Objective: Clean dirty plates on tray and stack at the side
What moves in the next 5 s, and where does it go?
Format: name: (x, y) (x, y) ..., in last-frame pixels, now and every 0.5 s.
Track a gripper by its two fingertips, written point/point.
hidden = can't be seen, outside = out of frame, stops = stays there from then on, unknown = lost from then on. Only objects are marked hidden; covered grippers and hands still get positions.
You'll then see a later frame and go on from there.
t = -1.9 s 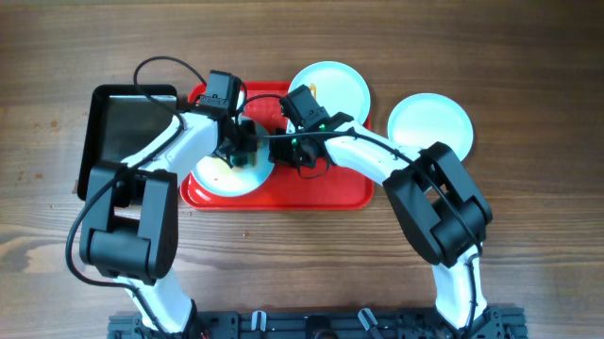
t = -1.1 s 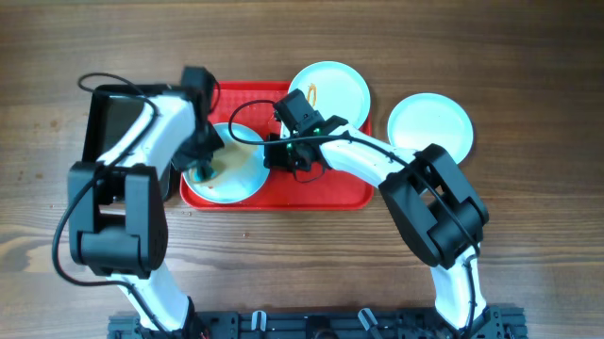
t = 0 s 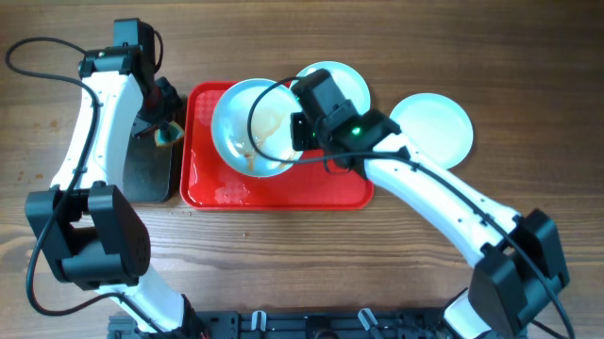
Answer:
light blue plate with brown smear: (259, 127) (263, 102) (262, 100) (252, 125) (241, 163) (241, 165) (241, 153) (242, 137) stops
green and yellow sponge: (169, 135) (169, 135) (171, 134) (174, 134) (177, 133) (178, 131) (182, 130) (191, 131) (207, 138) (216, 146) (207, 155)
robot's left gripper: (162, 123)/(163, 123) (162, 123)/(163, 122) (162, 123)/(163, 122) (169, 122)/(169, 122) (172, 121)/(172, 121) (173, 120)/(173, 119) (173, 120)/(175, 119) (205, 130)/(205, 130) (228, 136)/(228, 136) (210, 100)/(210, 100) (204, 124)/(204, 124)
robot's right gripper: (305, 124)/(305, 124) (319, 109)/(319, 108) (305, 86)/(306, 86) (291, 113)/(292, 113) (271, 143)/(289, 144) (265, 136)/(281, 130) (274, 143)/(274, 143) (284, 138)/(285, 138) stops

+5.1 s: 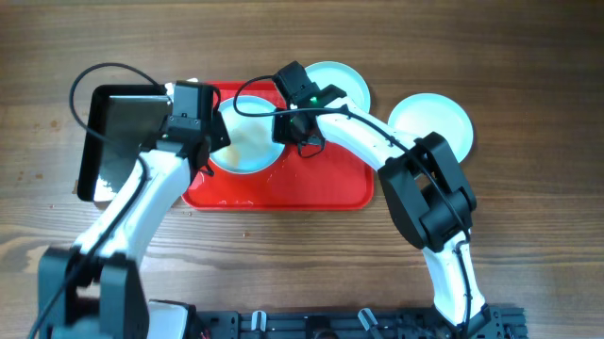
light blue plate with brown smear: (243, 135) (254, 131) (281, 110) (293, 104) (301, 96) (306, 85) (304, 87) (299, 125) (409, 111) (452, 126) (435, 131)
green and yellow sponge: (206, 156) (200, 164) stops
robot's left gripper: (207, 128)/(207, 128) (185, 147)/(185, 147) (188, 147)/(188, 147) stops
robot's right gripper: (283, 137)/(285, 137) (292, 143)/(292, 143) (316, 104)/(316, 104) (321, 97)/(322, 97) (326, 92)/(327, 92) (330, 85)/(330, 85) (321, 64)/(321, 64) (316, 103)/(316, 102) (467, 97)/(467, 97) (460, 122)/(477, 130) (418, 128)/(430, 132)

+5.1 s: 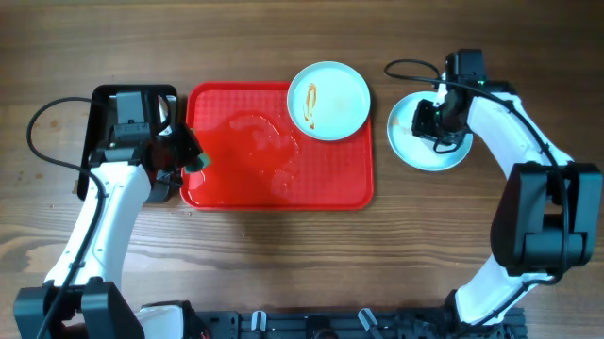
light blue plate with orange streak: (328, 101) (328, 101) (319, 124) (314, 137) (312, 137) (296, 140) (262, 145) (255, 145) stops
green and yellow sponge: (196, 163) (196, 163) (197, 165) (197, 165) (197, 164) (198, 159) (199, 151) (206, 151) (216, 147) (230, 128) (240, 135)
robot's left gripper: (190, 146)/(190, 146) (190, 146)/(190, 146) (190, 150)/(191, 150) (190, 149)/(190, 149) (190, 147)/(190, 147) (190, 147)/(190, 146) (188, 134)/(189, 134) (204, 138)/(205, 138) (208, 138)/(208, 138) (233, 115)/(234, 115) (236, 125)/(236, 125)
robot's right gripper: (415, 130)/(426, 133) (349, 99)/(360, 103) (310, 147)/(320, 150) (299, 146)/(310, 147) (344, 134)/(359, 134) (334, 143)/(334, 143) (287, 146)/(298, 147) (292, 147)/(295, 148) stops

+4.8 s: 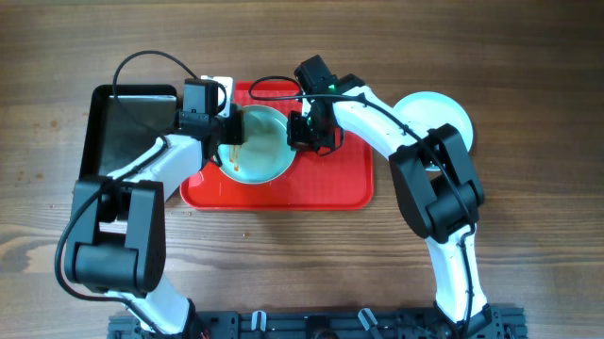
green and yellow sponge: (236, 131) (244, 140) (251, 147) (248, 143) (246, 139) (250, 163) (244, 154) (246, 150) (251, 152) (256, 155) (249, 152)
robot's left gripper: (234, 120)/(234, 120) (241, 150)/(242, 150) (253, 136)/(253, 136) (246, 153)/(246, 153) (242, 124)/(243, 124) (244, 158)/(245, 158) (249, 136)/(249, 136) (238, 156)/(238, 156) (234, 129)/(234, 129) (257, 154)/(257, 154) (231, 146)/(232, 146)

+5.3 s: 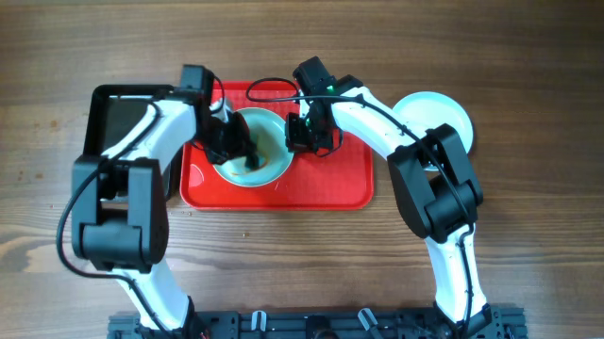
light blue plate with orange streak: (252, 147) (245, 149) (272, 130) (308, 97) (299, 91) (281, 121) (263, 154) (263, 154) (259, 132) (258, 127) (258, 122)
green and yellow sponge: (255, 161) (205, 124) (199, 128) (199, 128) (198, 128) (198, 128) (198, 128) (198, 128) (198, 128) (216, 126) (234, 123)
robot's left gripper: (254, 150)/(254, 150) (198, 113)/(198, 113) (193, 116)/(193, 116) (193, 116)/(193, 116) (193, 116)/(193, 116) (192, 116)/(192, 116) (192, 117)/(192, 117) (192, 117)/(192, 116) (192, 117)/(192, 117) (216, 113)/(216, 113) (231, 120)/(232, 119)
robot's right gripper: (291, 149)/(292, 149) (284, 150)/(286, 151) (312, 129)/(312, 129) (348, 93)/(349, 93) (325, 89)/(326, 89) (328, 105)/(328, 105) (289, 140)/(306, 139) (280, 134)/(294, 129) (300, 138)/(300, 138) (296, 128)/(304, 129) (297, 129)/(298, 129)

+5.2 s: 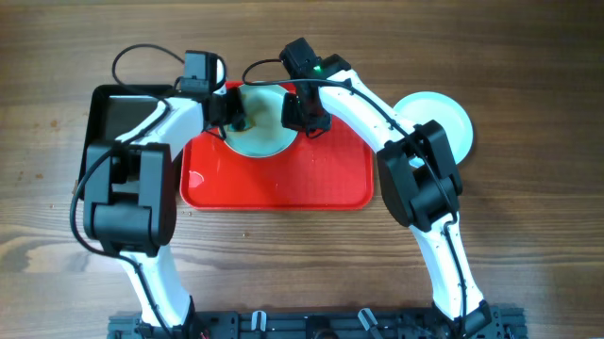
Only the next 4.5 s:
light blue plate with orange streak: (258, 120) (257, 119) (254, 128) (255, 127) (256, 124) (256, 125) (275, 112) (306, 89) (319, 105) (413, 97)
green and yellow sponge: (241, 122) (245, 117) (240, 136) (248, 134) (237, 126) (208, 134) (198, 137) stops
robot's left gripper: (239, 110)/(239, 110) (229, 102)/(229, 102) (233, 137)/(233, 137) (251, 116)/(251, 116) (223, 116)/(223, 115) (197, 125)/(198, 125) (191, 126)/(191, 126) stops
robot's right gripper: (297, 128)/(297, 128) (294, 125)/(294, 125) (294, 130)/(295, 130) (295, 129)/(295, 129) (295, 129)/(295, 129) (294, 131)/(294, 131) (331, 112)/(332, 112) (339, 88)/(339, 88) (350, 93)/(350, 93) (466, 96)/(467, 96)

